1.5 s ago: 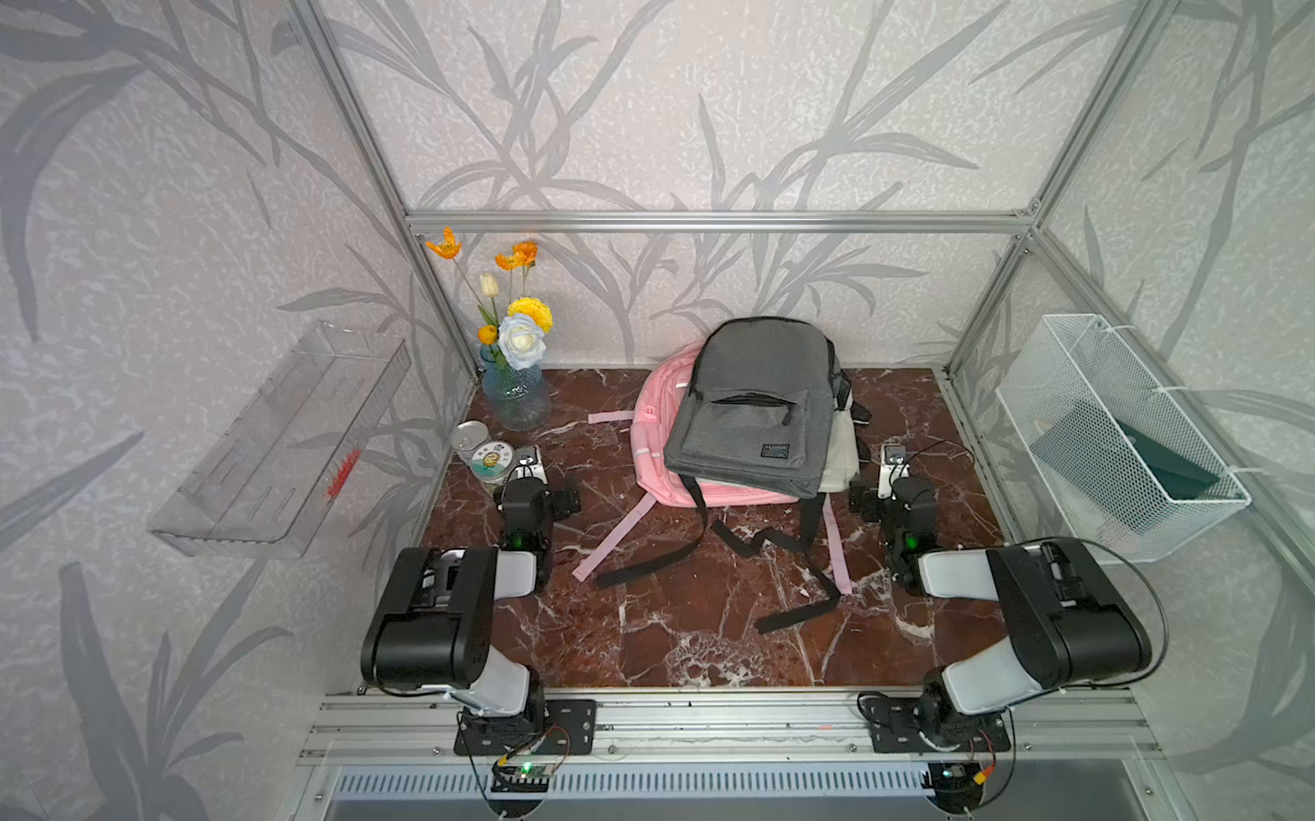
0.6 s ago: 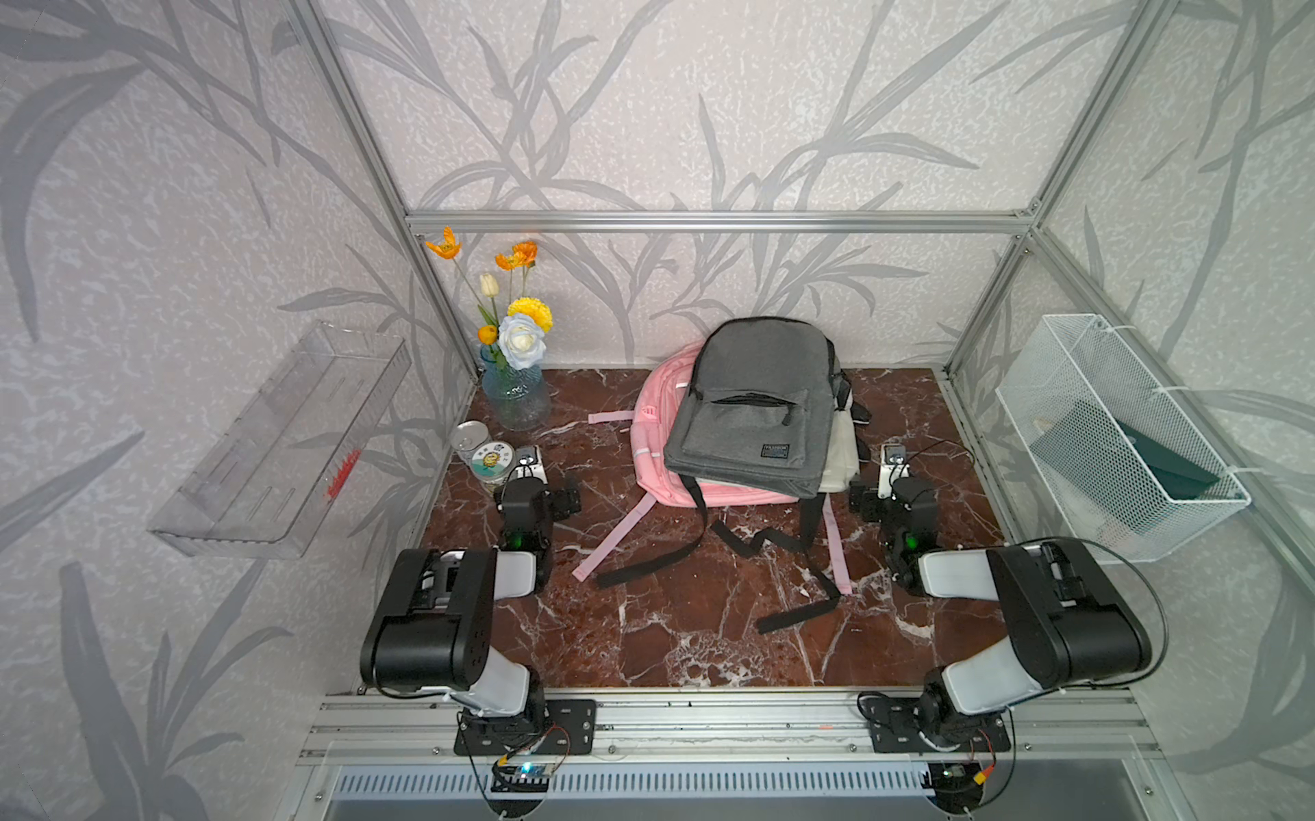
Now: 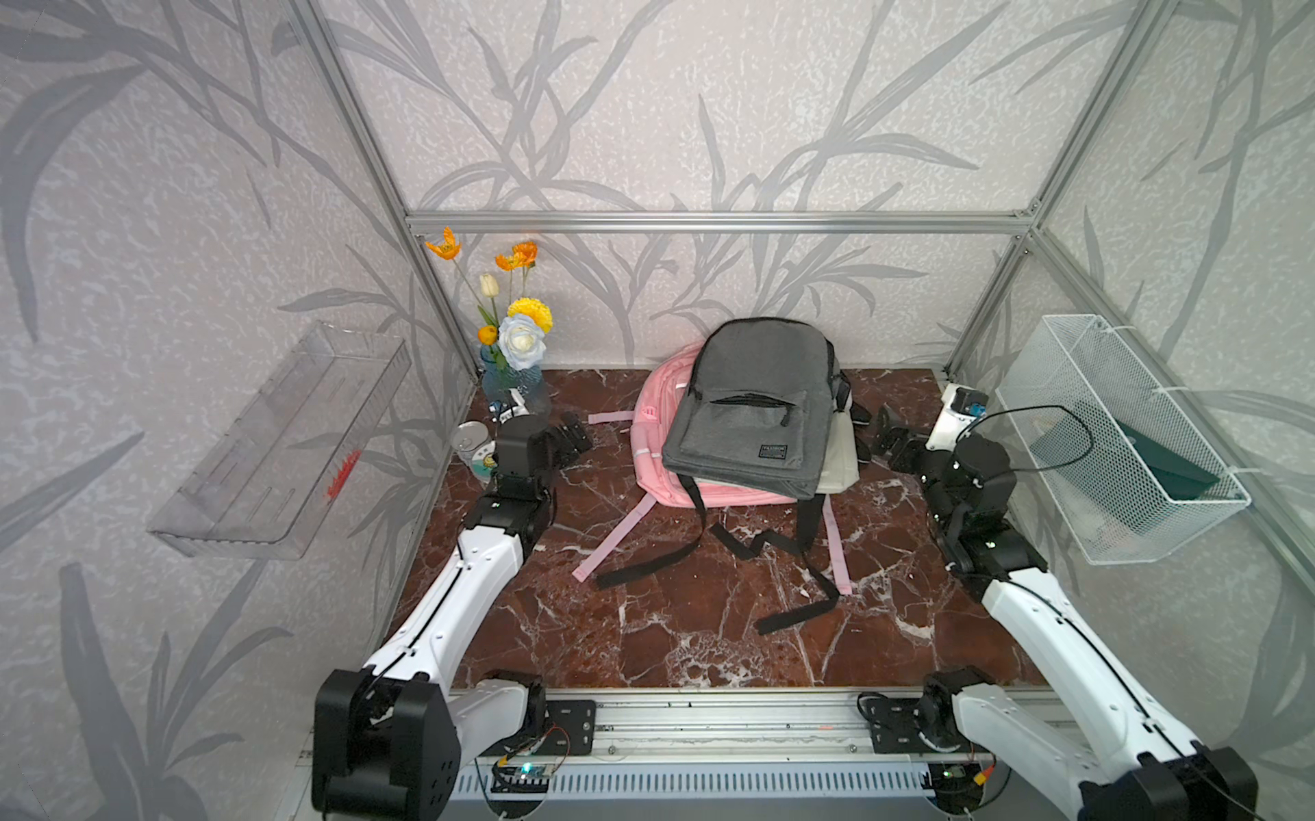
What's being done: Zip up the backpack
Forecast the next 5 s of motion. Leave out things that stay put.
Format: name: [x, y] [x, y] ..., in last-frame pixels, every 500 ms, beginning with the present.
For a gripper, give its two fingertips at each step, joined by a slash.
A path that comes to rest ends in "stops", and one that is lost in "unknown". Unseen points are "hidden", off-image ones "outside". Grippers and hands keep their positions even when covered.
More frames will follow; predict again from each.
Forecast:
grey backpack: [756, 408] [752, 415] [749, 422] [743, 431] [731, 449] [721, 464] [719, 472] stops
left gripper: [573, 417]/[590, 437] [609, 417]/[620, 435] [645, 417]/[650, 433] [675, 422]/[675, 437] [681, 450]/[681, 467] [690, 480]/[688, 499] [742, 515]/[738, 532] [740, 523]/[736, 540] [740, 519]/[734, 536] stops
right gripper: [871, 437]/[886, 413] [833, 446]/[844, 424] [795, 455]/[802, 436] [762, 466]/[766, 450] [751, 489]/[755, 472] [725, 513]/[729, 497] [766, 507]/[770, 493] [770, 525]/[775, 511] [758, 534]/[762, 519] stops

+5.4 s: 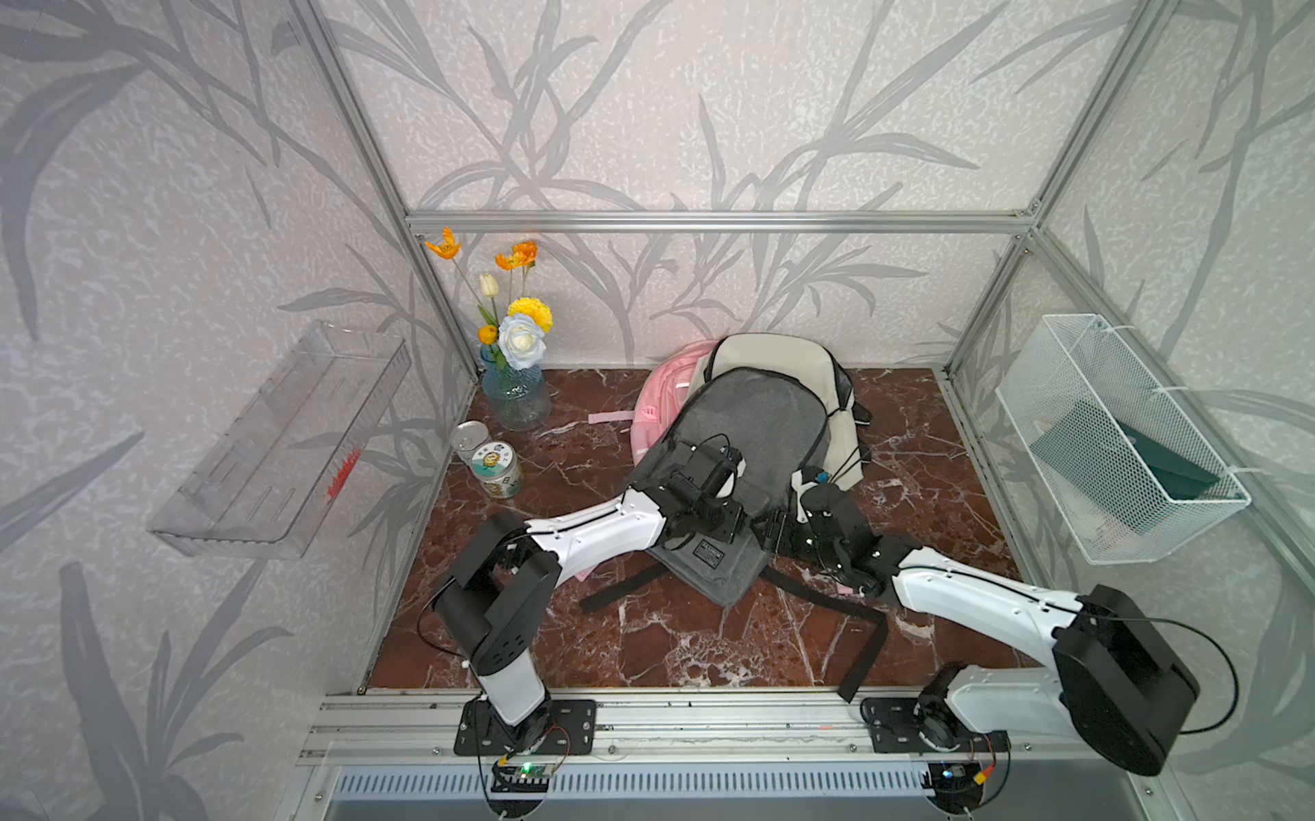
left gripper: [746, 517]/[740, 534] [746, 519]/[740, 536] [749, 521]/[743, 536] [747, 516]/[741, 531] [751, 520]/[745, 534] [754, 525]/[748, 540] [750, 525]/[744, 540] [748, 524]/[742, 538] [742, 514]/[736, 529] [728, 504]/[723, 518] [708, 489]/[705, 504]
right gripper: [754, 532]/[758, 519] [754, 532]/[758, 519] [758, 532]/[762, 519] [760, 530]/[764, 518] [760, 531]/[764, 519] [760, 532]/[764, 519] [760, 532]/[764, 519] [762, 536]/[766, 524] [776, 536]/[778, 524] stops

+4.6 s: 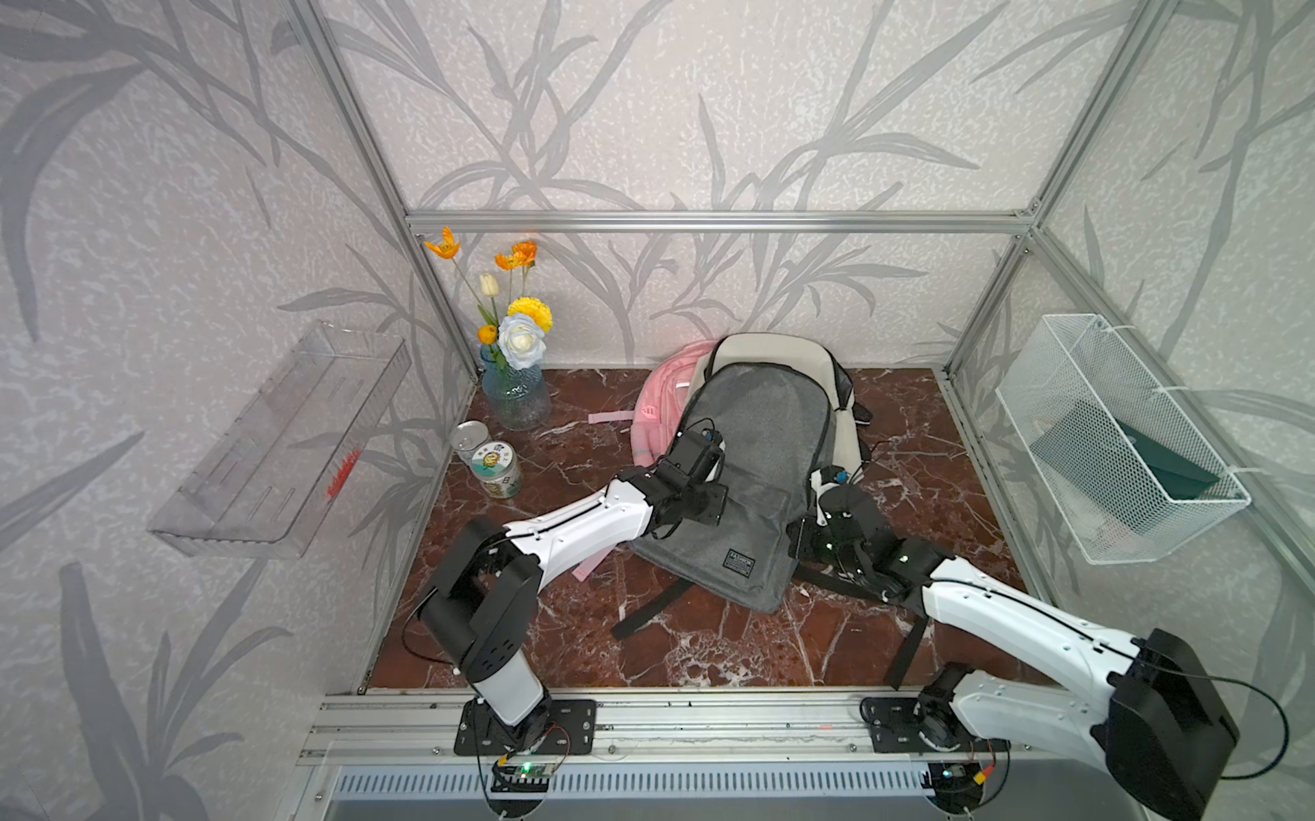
grey backpack: [740, 482] [738, 482] [736, 482] [734, 485] [734, 486] [734, 486] [734, 486] [732, 490] [719, 495] stops
left gripper: [723, 501]/[719, 515] [703, 485]/[700, 499] [683, 469]/[680, 483] [675, 465]/[673, 480] [689, 472]/[686, 489] [712, 481]/[708, 501] [745, 493]/[739, 514] [789, 527]/[781, 544] [799, 530]/[791, 544] [787, 536]/[779, 551] [770, 547]/[762, 561]
right gripper: [787, 538]/[789, 525] [783, 537]/[786, 525] [780, 536]/[782, 524] [795, 526]/[797, 512] [806, 515]/[808, 501] stops

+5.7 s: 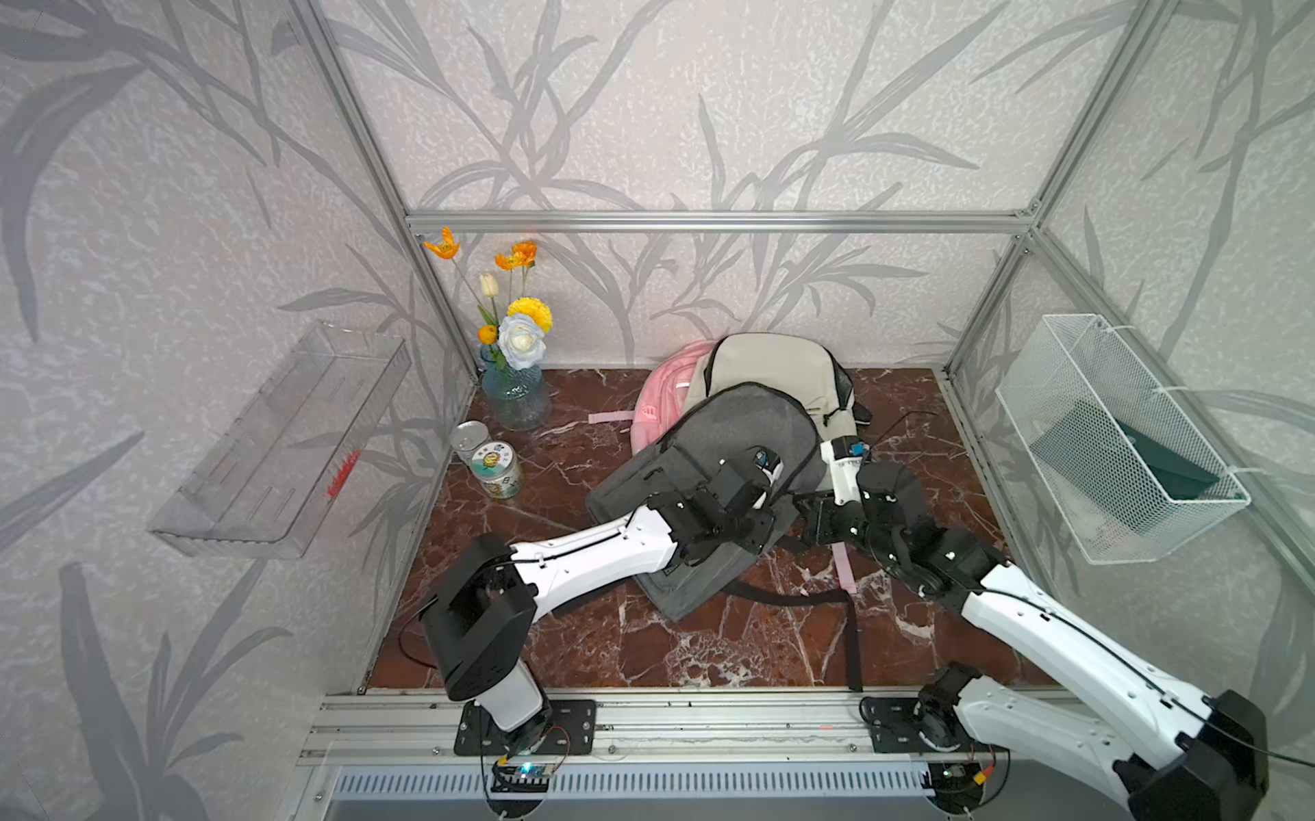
grey backpack: [707, 495] [698, 493] [693, 492] [694, 491] [694, 496] [710, 483] [729, 455] [729, 458] [727, 460] [724, 461] [719, 469]
left gripper: [775, 527]/[766, 542] [750, 531]/[742, 546] [742, 533]/[734, 547] [762, 527]/[754, 542] [766, 523]/[758, 539] [768, 509]/[759, 525] [775, 480]/[764, 496] [773, 493]/[762, 507] [793, 495]/[783, 509] [791, 508]/[781, 522] [779, 520]/[769, 535]
right gripper: [797, 511]/[799, 499] [802, 509]/[804, 496] [805, 506]/[807, 493] [801, 505]/[803, 493] [805, 503]/[808, 491] [830, 489]/[834, 477] [832, 496]/[836, 484] [818, 514]/[823, 501] [812, 515]/[817, 503] [818, 515]/[822, 502] [828, 512]/[832, 500]

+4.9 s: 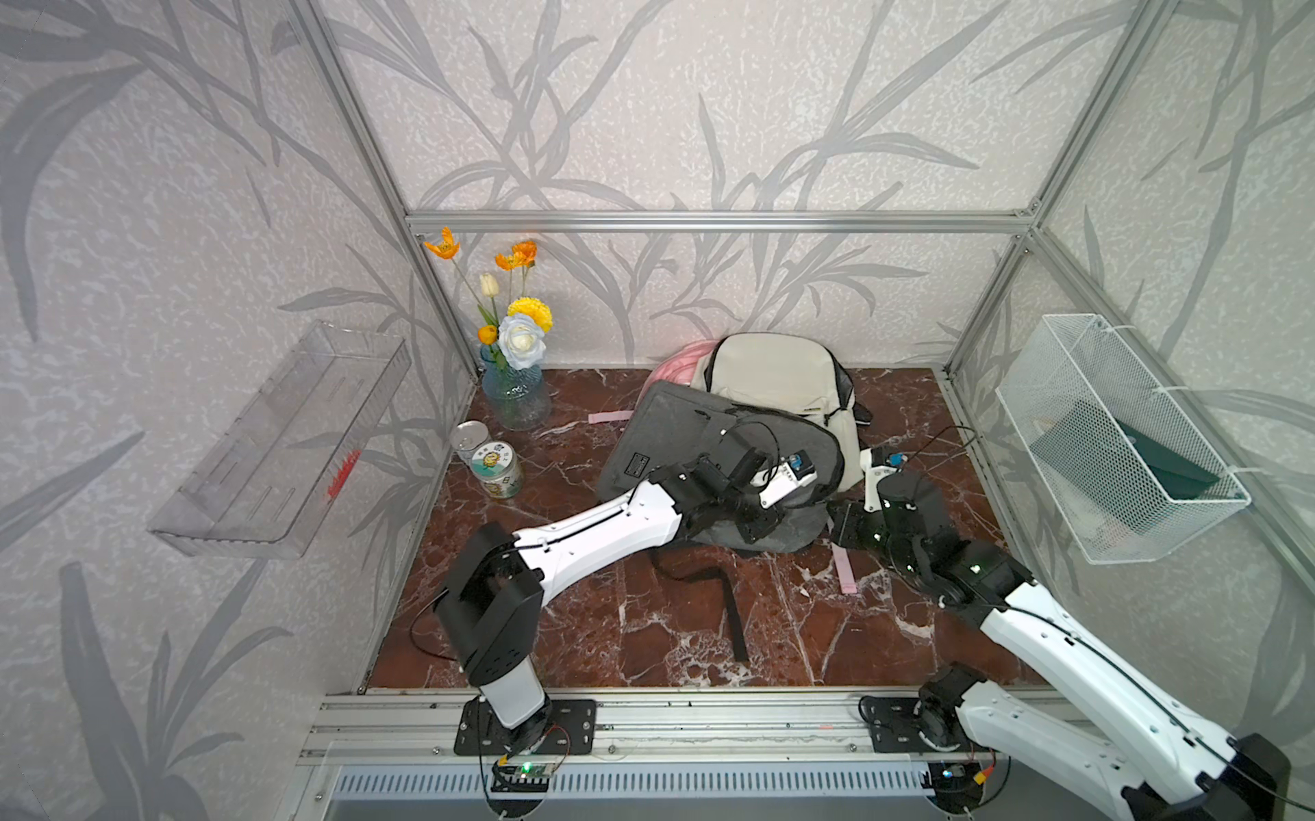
grey backpack: [719, 468] [716, 471] [713, 476] [710, 479] [709, 480] [705, 487] [705, 490] [706, 492] [708, 494] [703, 493] [696, 491]
left gripper: [783, 519]/[773, 534] [770, 525]/[760, 539] [770, 529]/[760, 543] [773, 530]/[762, 544] [778, 526]/[768, 540] [767, 547]/[757, 562] [774, 547]/[764, 562] [779, 558]/[769, 573] [782, 574]/[772, 588] [775, 582]/[765, 596] [768, 591]/[758, 604]
right gripper: [828, 513]/[832, 501] [830, 508]/[834, 496] [835, 506]/[839, 494] [834, 507]/[838, 494] [823, 511]/[827, 498] [822, 508]/[826, 495] [815, 518]/[819, 506] [824, 536]/[828, 523] [838, 555]/[842, 540] [833, 541]/[837, 527] [824, 525]/[828, 510]

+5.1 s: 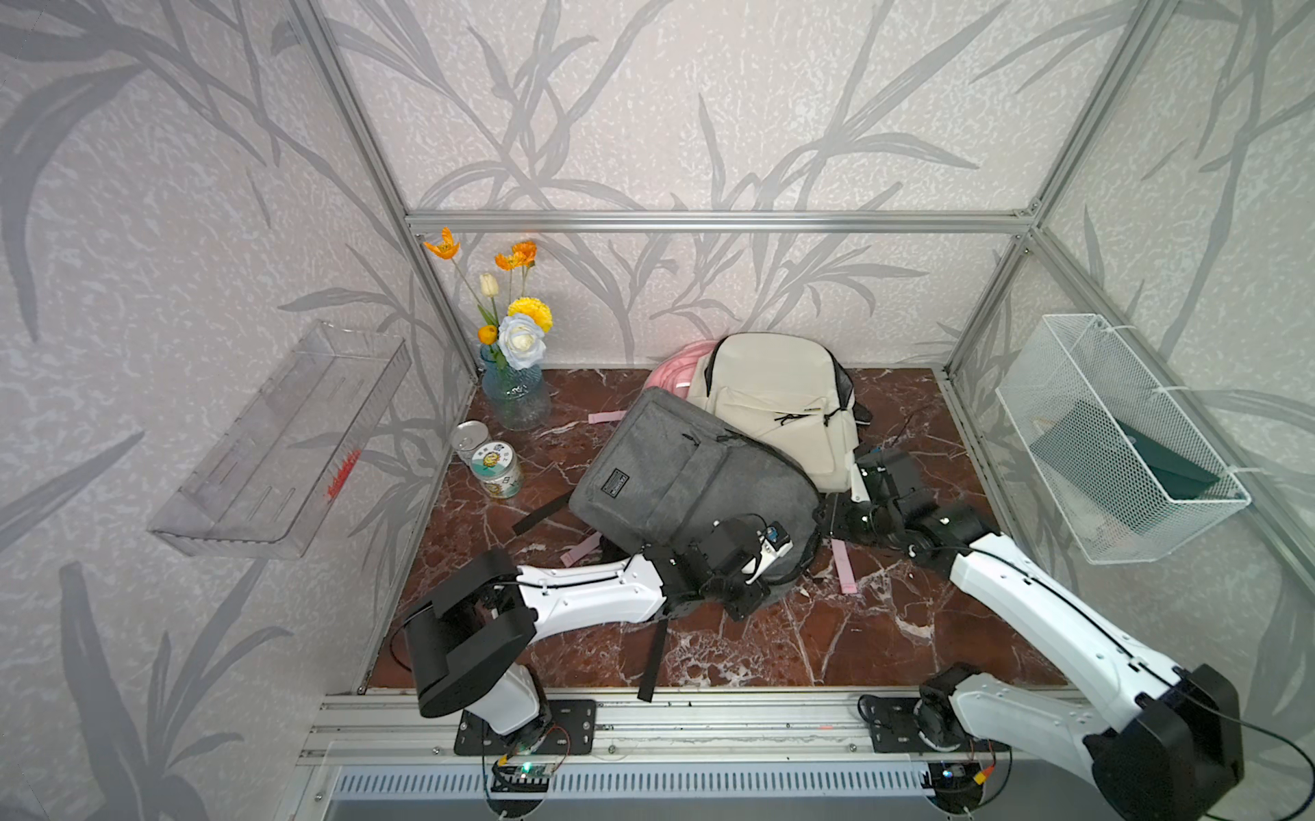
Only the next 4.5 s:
left gripper: [766, 593]/[756, 605] [766, 593]/[756, 605] [762, 595]/[752, 608] [756, 583]/[746, 597] [752, 593]/[742, 608] [752, 593]/[742, 608] [750, 593]/[740, 608] [750, 590]/[740, 604] [750, 585]/[740, 599] [738, 584]/[728, 599]
right gripper: [822, 521]/[826, 507] [810, 534]/[814, 519] [812, 527]/[816, 513] [818, 527]/[822, 515] [830, 515]/[834, 503] [801, 574]/[803, 559] [778, 585]/[782, 572] [792, 571]/[796, 558] [814, 554]/[818, 540] [819, 531]/[823, 518]

